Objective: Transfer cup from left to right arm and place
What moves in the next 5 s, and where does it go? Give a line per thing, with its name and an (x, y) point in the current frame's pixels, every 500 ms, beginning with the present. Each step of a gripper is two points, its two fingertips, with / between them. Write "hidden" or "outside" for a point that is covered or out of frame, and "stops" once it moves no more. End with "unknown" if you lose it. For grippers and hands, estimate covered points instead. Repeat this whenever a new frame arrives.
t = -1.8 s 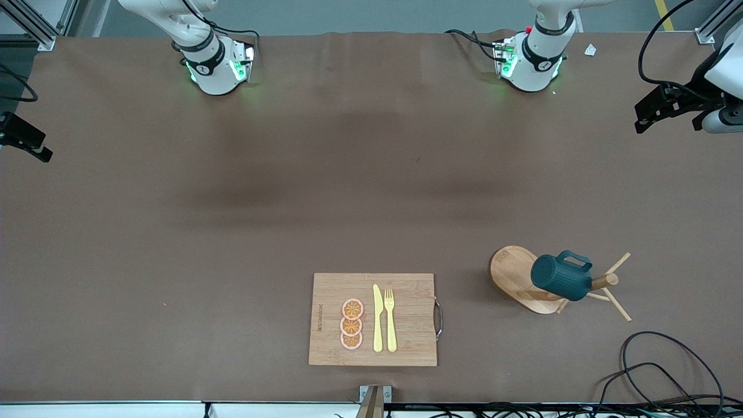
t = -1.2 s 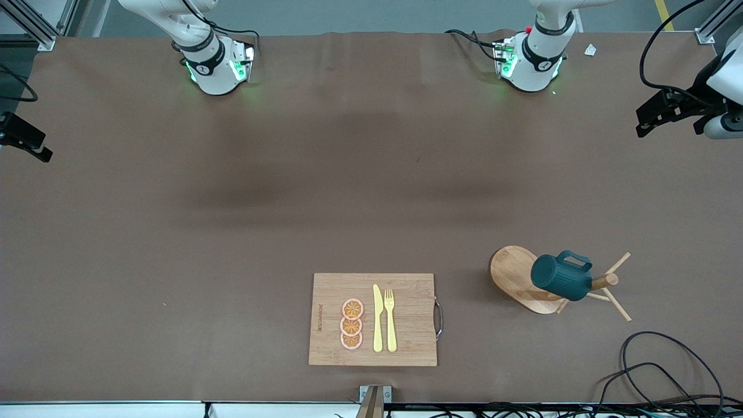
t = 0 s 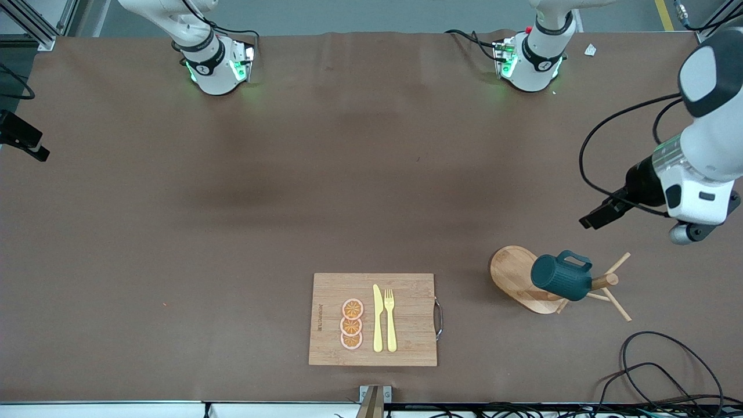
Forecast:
dark teal cup: (562, 275) (562, 275) (562, 275) (562, 275) (562, 275) (562, 275) (561, 277) (553, 279) (517, 269) (468, 253) (419, 238)
robot's left gripper: (583, 225)/(610, 201) (583, 255)/(589, 226) (582, 266)/(577, 236) (576, 277)/(567, 246) (572, 282)/(563, 251) (568, 287)/(557, 256) (565, 289)/(555, 263) (561, 291)/(552, 265) (537, 277)/(534, 252) (473, 251)/(482, 230) (403, 231)/(425, 217)

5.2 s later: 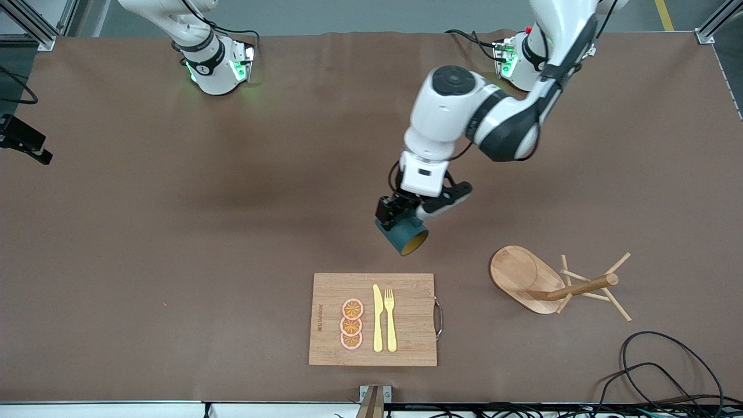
dark teal cup: (402, 232) (387, 224) (373, 216) (365, 215) stops
robot's left gripper: (385, 225)/(408, 213) (352, 216)/(378, 207) (352, 209)/(378, 202) (351, 217)/(376, 212) (348, 220)/(373, 217) (347, 208)/(377, 202) (336, 163)/(364, 154) (337, 124)/(368, 109) (389, 124)/(426, 103) (474, 157)/(518, 138) (573, 188)/(622, 174)
robot's right gripper: outside/(48, 160) outside/(48, 161) outside/(43, 162) outside/(43, 166) outside/(44, 168) (22, 176)/(68, 175) (88, 181)/(129, 183) (146, 195)/(183, 202) (220, 205)/(253, 216) (287, 203)/(317, 219) (347, 208)/(371, 227)

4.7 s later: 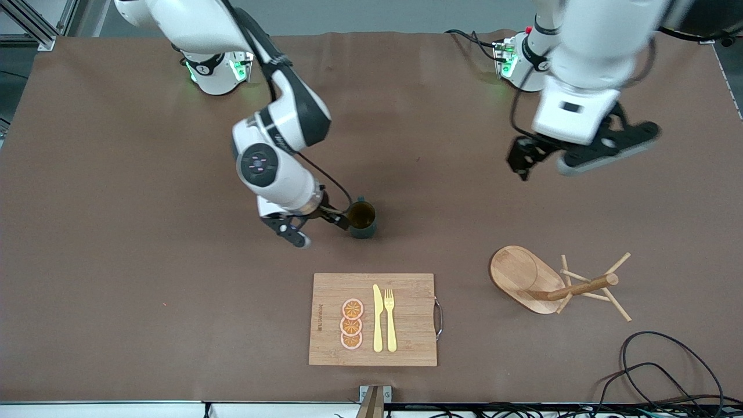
dark teal cup: (362, 218) (362, 218) (362, 218) (362, 218) (358, 220) hidden (153, 271) (160, 274) (165, 275) stops
robot's left gripper: (523, 175)/(570, 159) (594, 190)/(643, 179) (632, 178)/(684, 174) (625, 148)/(677, 147) (628, 135)/(679, 136) (621, 132)/(673, 134) (618, 133)/(670, 136) (617, 137)/(669, 139) stops
robot's right gripper: (315, 205)/(342, 223) (355, 211)/(379, 231) (367, 215)/(390, 233) (374, 220)/(387, 230) (374, 226)/(376, 227) (314, 238)/(316, 239) (191, 260)/(192, 260) (161, 268)/(163, 268) (170, 268)/(173, 267) (145, 282)/(169, 268) (68, 272)/(110, 256)

